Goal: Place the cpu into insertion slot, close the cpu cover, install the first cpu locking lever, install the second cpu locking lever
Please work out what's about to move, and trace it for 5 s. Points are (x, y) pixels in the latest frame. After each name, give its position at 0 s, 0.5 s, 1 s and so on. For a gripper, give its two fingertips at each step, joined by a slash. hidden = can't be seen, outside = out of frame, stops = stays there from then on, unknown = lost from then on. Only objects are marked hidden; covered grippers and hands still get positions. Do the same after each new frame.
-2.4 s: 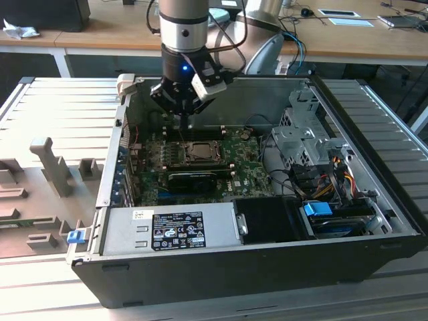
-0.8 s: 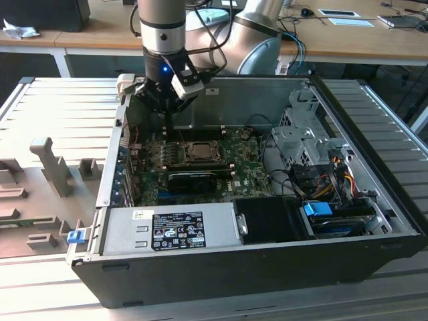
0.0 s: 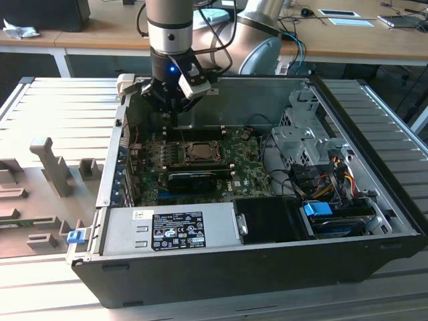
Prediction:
first metal CPU locking lever: (183, 136) (183, 136) (184, 135) (189, 135) (198, 136) stops
gripper: (174, 126)/(174, 126) (176, 126)/(176, 126) (178, 126)/(178, 126) (180, 126)/(180, 126) (184, 126)/(184, 126) (190, 127)/(190, 127) stops

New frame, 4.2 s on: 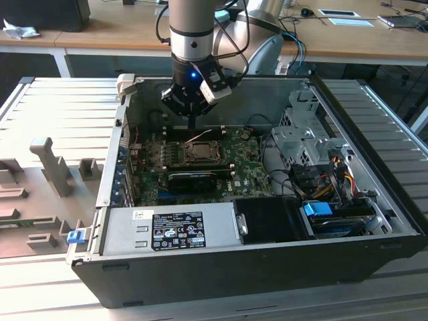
gripper: (192, 128)/(192, 129) (192, 129)/(192, 129) (192, 129)/(192, 129) (194, 130)/(193, 130) (194, 129)/(193, 129) (194, 131)/(194, 131) (198, 131)/(198, 131) (202, 132)/(202, 132) stops

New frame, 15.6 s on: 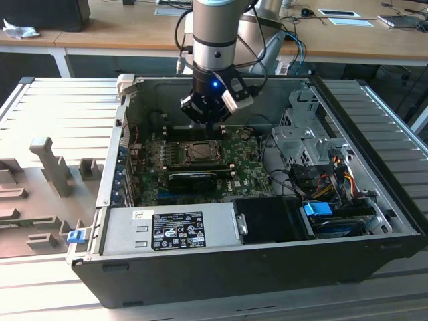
gripper: (209, 135)/(208, 135) (209, 134)/(209, 134) (210, 146)/(210, 146) (210, 153)/(210, 153) (209, 157)/(209, 157) (196, 158)/(195, 158) (192, 161)/(191, 161) (190, 162)/(190, 162) (189, 163)/(189, 163) (188, 162)/(188, 162) (186, 163)/(185, 163)

